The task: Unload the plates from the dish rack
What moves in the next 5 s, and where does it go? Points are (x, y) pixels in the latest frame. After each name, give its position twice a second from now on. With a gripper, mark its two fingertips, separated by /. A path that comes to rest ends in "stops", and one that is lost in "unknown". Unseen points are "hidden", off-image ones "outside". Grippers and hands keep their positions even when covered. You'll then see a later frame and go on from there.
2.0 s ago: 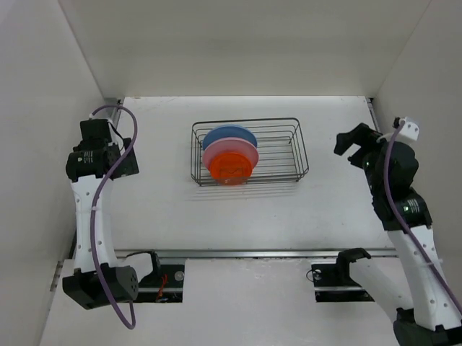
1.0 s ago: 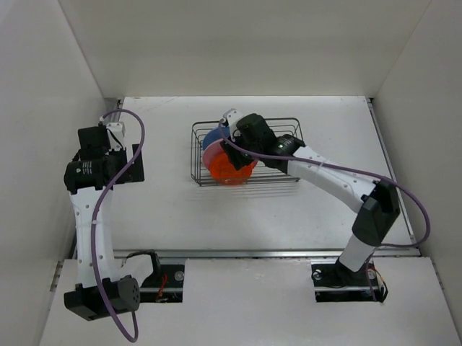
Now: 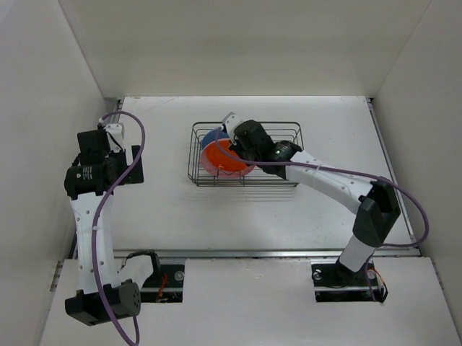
orange plate: (227, 155) (278, 116) (347, 139) (336, 172) stops
pink plate: (228, 159) (228, 159) (228, 159) (229, 157) (233, 150) (231, 141) (207, 133) (162, 139) (167, 174) (164, 180) (164, 180)
robot's left gripper: (104, 177)/(137, 175) (129, 145)/(159, 151) (204, 140)/(219, 156) (210, 144)/(214, 148) (211, 141)/(213, 142) (208, 132)/(210, 134) (197, 119)/(199, 121) (137, 151)/(139, 151) (145, 186)/(147, 185) (132, 191)/(151, 186) (166, 128)/(191, 143)
robot's right gripper: (245, 150)/(245, 150) (279, 124)/(279, 124) (357, 165)/(357, 165) (343, 186)/(344, 189) (343, 178)/(351, 194) (332, 157)/(346, 171) (308, 144)/(325, 151) (256, 135)/(273, 132) (245, 143)/(251, 140) (249, 135)/(265, 127) (276, 132)/(298, 129)

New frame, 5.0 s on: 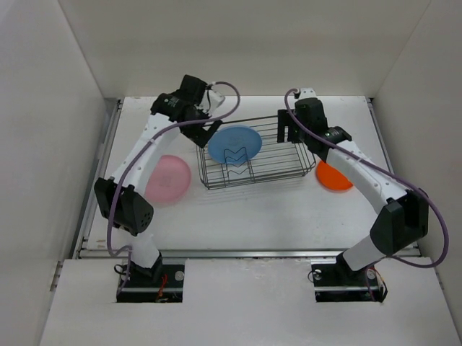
blue plate: (235, 145) (235, 136) (235, 127) (171, 109) (159, 152) (164, 176) stops
green plate: hidden hidden (233, 144) (233, 144) (233, 144) (233, 144) (226, 141) (229, 131) (245, 119) (305, 96) (329, 123)
robot's left gripper: (178, 124)/(201, 142) (210, 139)/(216, 146) (210, 125)/(211, 127) (139, 99)/(142, 100) (135, 178)/(138, 177) (138, 191)/(148, 187) (128, 165)/(152, 161) (194, 149)/(215, 155) (196, 157)/(205, 159) (198, 156)/(201, 156) (196, 152)/(198, 152)
robot's right gripper: (280, 132)/(302, 131) (289, 140)/(310, 140) (285, 141)/(306, 142) (266, 139)/(284, 137) (236, 142)/(253, 135) (240, 138)/(254, 132) (244, 135)/(244, 135) (248, 128)/(248, 128) (266, 117)/(266, 117) (322, 109)/(322, 109) (362, 163)/(362, 163)

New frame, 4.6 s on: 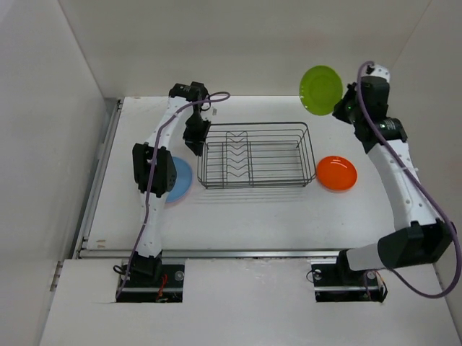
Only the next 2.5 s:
green plate: (320, 90) (332, 132) (339, 167) (336, 173) stops
robot's left gripper: (198, 155)/(200, 155) (196, 152)/(198, 152) (196, 152)/(198, 152) (193, 152)/(199, 153) (172, 137)/(197, 139) (40, 146)/(70, 127)
robot's right gripper: (336, 106)/(336, 106) (362, 175)/(362, 175) (348, 180)/(350, 184) (350, 172)/(363, 191) (373, 125)/(390, 144) (386, 120)/(408, 141)

